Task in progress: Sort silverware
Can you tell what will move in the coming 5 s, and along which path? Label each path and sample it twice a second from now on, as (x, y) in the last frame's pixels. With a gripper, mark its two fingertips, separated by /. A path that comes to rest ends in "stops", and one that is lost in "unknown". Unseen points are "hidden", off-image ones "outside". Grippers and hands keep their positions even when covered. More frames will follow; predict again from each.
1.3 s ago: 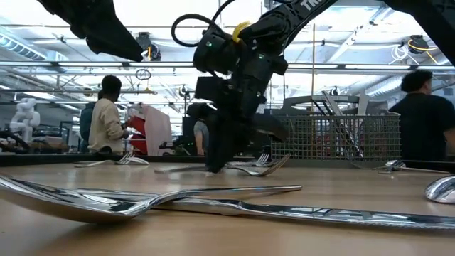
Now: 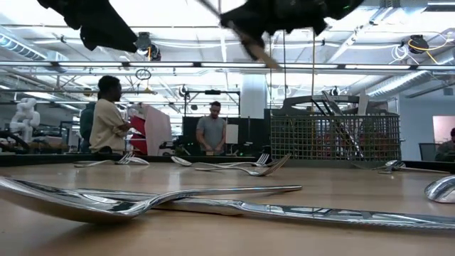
silver table knife: (237, 33) (259, 34) (281, 35) (301, 38) (315, 49) (323, 54) (331, 57) (345, 68) (355, 79) (354, 85) (351, 92)
robot's left gripper: (138, 50)/(138, 38) (141, 49)/(143, 40) (141, 50)/(143, 40) (141, 50)/(143, 39) (141, 50)/(143, 40) (143, 56)/(148, 46) (144, 63)/(152, 55) (147, 67)/(156, 58) (148, 68)/(159, 59) (153, 62)/(163, 52) (154, 61)/(164, 49)
robot's right gripper: (221, 17)/(221, 19) outside (280, 16)/(279, 18) (302, 48)/(302, 49) (319, 56)/(318, 58) (312, 61)/(311, 63) (330, 69)/(329, 70) (340, 88)/(339, 89) (359, 89)/(357, 91) (350, 91)/(348, 94) (350, 94)/(348, 96)

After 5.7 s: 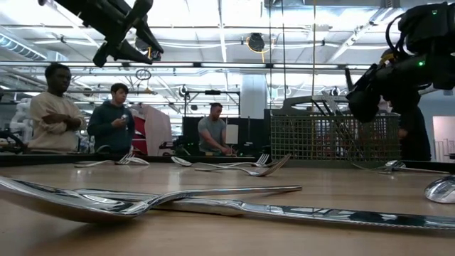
robot's left gripper: (153, 62)/(164, 51) (153, 64)/(163, 53) (158, 62)/(167, 52) (163, 52)/(166, 36) (134, 61)/(130, 42) (147, 46)/(139, 29) (191, 36)/(185, 19) (207, 19)/(203, 0) (207, 22)/(203, 2) (204, 29)/(200, 12) (201, 36)/(196, 20)
robot's right gripper: (352, 89)/(346, 97) (340, 70)/(333, 83) (301, 12)/(298, 29) outside (237, 7)/(232, 23) (397, 48)/(368, 76) outside outside outside outside outside

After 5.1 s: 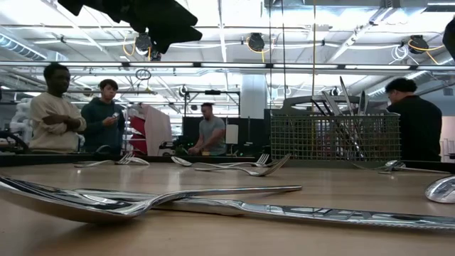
silver fork: hidden hidden hidden hidden hidden hidden (301, 24) (301, 29) (309, 46) (308, 78) (307, 108)
robot's left gripper: (201, 36)/(196, 20) (201, 36)/(196, 20) (202, 36)/(198, 20) (202, 37)/(199, 21) (203, 36)/(199, 20) (204, 33)/(201, 16) (204, 34)/(202, 14) (204, 47)/(208, 30) (205, 52)/(210, 35) stops
robot's right gripper: outside outside outside outside outside outside outside (294, 33)/(294, 33) (298, 58)/(298, 58) (304, 79)/(304, 79) (303, 100)/(303, 100)

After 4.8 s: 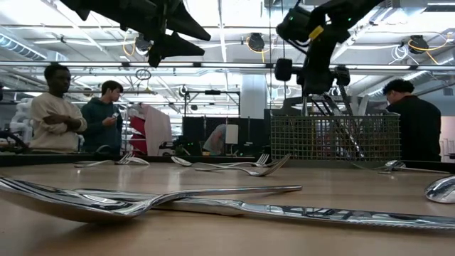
silver table knife: (352, 117) (350, 119) (346, 120) (343, 121) stops
silver fork: (306, 102) (308, 117) (305, 126) (304, 131) stops
silver fork: (245, 169) (245, 169) (245, 169) (245, 169) (245, 169) (245, 169) (245, 169) (245, 169) (245, 169) (246, 169) (258, 165)
robot's left gripper: (204, 52)/(210, 37) (204, 52)/(210, 38) (204, 52)/(210, 38) (205, 51)/(210, 37) (206, 48)/(211, 32) (205, 38)/(207, 20) (183, 34)/(182, 17) (173, 29)/(169, 9) stops
robot's right gripper: (305, 95)/(304, 95) (307, 106)/(307, 106) (302, 109)/(301, 109) (302, 108)/(295, 106) (284, 67)/(278, 64) (252, 37)/(255, 38) (216, 73)/(222, 78) (224, 153)/(233, 154) (229, 175)/(238, 174) (248, 186)/(248, 185) (255, 170)/(255, 170)

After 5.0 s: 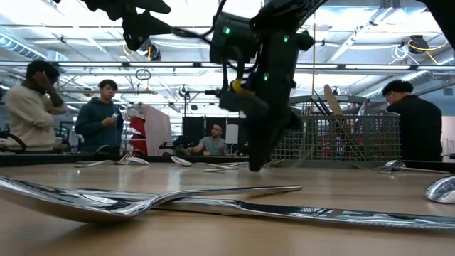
silver fork: (258, 165) (277, 118) (292, 79) (296, 76) (302, 75) (306, 86) (311, 97) (309, 106) (305, 113) (302, 119) (303, 125)
robot's left gripper: (173, 30)/(170, 11) (171, 44)/(171, 28) (177, 60)/(181, 48) (187, 69)/(193, 58) (189, 66)/(196, 54) (188, 67)/(196, 55) (189, 66)/(197, 54) stops
robot's right gripper: (255, 170)/(255, 170) (270, 108)/(270, 108) (287, 81)/(287, 81) (294, 74)/(294, 74) (306, 75)/(306, 75) (317, 84)/(317, 84) (312, 95)/(312, 95) (312, 109)/(312, 109) (311, 111)/(309, 111) (311, 103)/(301, 101) (298, 67)/(292, 61)

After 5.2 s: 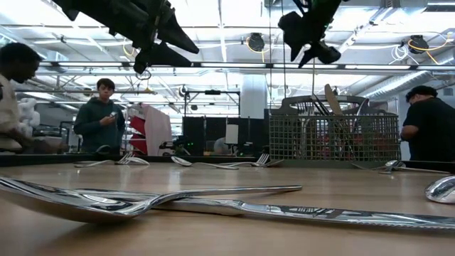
robot's left gripper: (192, 64)/(198, 50) (192, 63)/(198, 49) (180, 70)/(181, 54) (139, 78)/(140, 56) (44, 65)/(46, 32) outside outside outside outside outside outside
robot's right gripper: (299, 67)/(293, 61) (256, 49)/(260, 54) (241, 44)/(247, 57) (236, 25)/(243, 42) (245, 12)/(247, 29) (247, 12)/(247, 28) (244, 20)/(244, 34) (243, 25)/(243, 38) stops

